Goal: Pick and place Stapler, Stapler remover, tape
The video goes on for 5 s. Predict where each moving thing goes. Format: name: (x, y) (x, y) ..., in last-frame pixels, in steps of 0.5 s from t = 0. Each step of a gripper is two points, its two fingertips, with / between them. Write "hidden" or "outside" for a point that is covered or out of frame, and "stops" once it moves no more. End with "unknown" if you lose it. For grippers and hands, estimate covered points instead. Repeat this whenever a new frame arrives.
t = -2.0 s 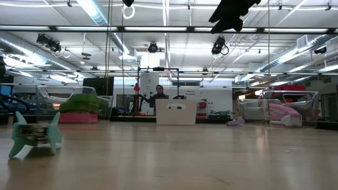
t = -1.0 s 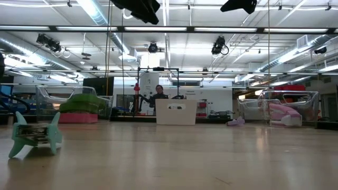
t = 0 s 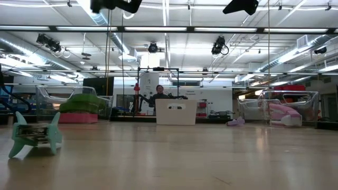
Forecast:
mint green staple remover: (36, 135) (36, 135) (36, 135) (36, 135) (35, 135) (46, 124) (84, 91) (145, 48) (165, 43) (167, 50) (167, 55)
robot's left gripper: (95, 6)/outside (76, 56)/outside (72, 105)/outside (72, 122)/outside (61, 129)/(13, 128) (51, 128)/(24, 127) (93, 85)/(70, 82) (154, 42)/(142, 39) (171, 43)/(164, 41) (173, 51)/(169, 50) (168, 57)/(166, 56)
robot's right gripper: outside/(224, 12) outside/(224, 11) outside/(224, 11) outside/(224, 11) outside/(224, 11) outside/(224, 11) outside/(224, 11) outside/(224, 4) outside stops

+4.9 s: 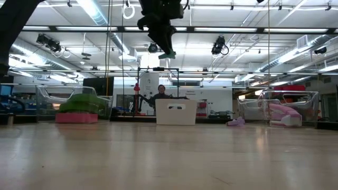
mint green staple remover: (167, 55) (168, 57) (168, 58) (168, 72) (170, 82) (174, 86) (175, 94) (175, 102) (175, 107) hidden hidden
robot's left gripper: (170, 54)/(168, 53) (165, 60)/(165, 60) (169, 58)/(170, 57) (169, 72)/(170, 71) (173, 84)/(174, 83) (176, 83)/(177, 82) (176, 92)/(178, 91) (175, 105)/(177, 104) (174, 105)/(177, 104) (174, 101)/(180, 98) (176, 75)/(179, 72)
robot's right gripper: outside outside outside/(234, 2) outside/(234, 2) outside/(234, 3) outside/(235, 4) outside/(235, 5) outside/(232, 9) outside/(232, 9) outside/(232, 9) (231, 6)/(233, 16)

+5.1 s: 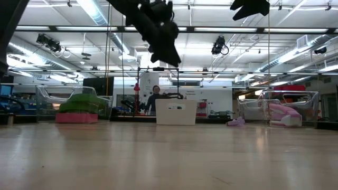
robot's left gripper: (177, 68)/(180, 64) (181, 19)/(181, 17) outside outside outside outside outside (184, 0)/outside (184, 2)/(184, 1) (183, 3)/(184, 2) (183, 5)/(183, 4)
robot's right gripper: (231, 10)/(234, 19) (234, 25)/(237, 31) (234, 43)/(234, 46) (234, 64)/(233, 66) (235, 92)/(232, 92) (231, 105)/(226, 102) (232, 104)/(226, 104) (232, 106)/(226, 106) (235, 118)/(228, 117) (238, 126)/(231, 125) (236, 126)/(233, 125)

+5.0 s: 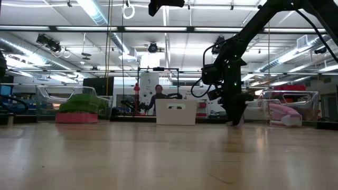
purple staple remover: (236, 122) (235, 119) (232, 106) (217, 88) (193, 71) (185, 73) (180, 81) (176, 88) hidden hidden hidden
robot's left gripper: (183, 5)/(183, 4) (183, 5)/(183, 4) (175, 2)/(176, 1) outside outside outside outside (134, 9)/(134, 9) (134, 8)/(134, 8) (125, 0)/(125, 0) outside
robot's right gripper: (236, 126)/(233, 125) (236, 125)/(235, 125) (234, 111)/(233, 111) (216, 90)/(215, 90) (189, 71)/(190, 71) (179, 63)/(180, 64) (177, 82)/(178, 83) (172, 88)/(173, 89) (169, 85)/(172, 86) (167, 78)/(172, 81) (177, 53)/(178, 60)

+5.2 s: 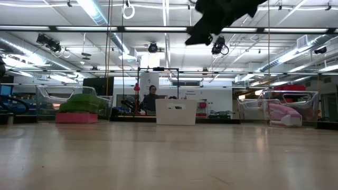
robot's right gripper: (187, 36)/(185, 44) outside/(210, 10) outside outside outside outside outside outside outside outside outside

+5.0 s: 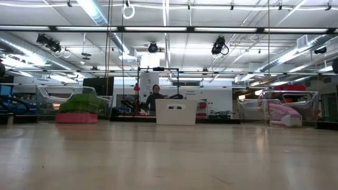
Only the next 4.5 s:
black stapler: hidden hidden hidden hidden (260, 4) (226, 25) (205, 49) (216, 53) (233, 57) (251, 66)
robot's right gripper: outside outside outside outside outside (237, 30)/(227, 35) (211, 55)/(210, 58) (219, 54)/(220, 57) (236, 58)/(239, 60) (253, 68)/(258, 69)

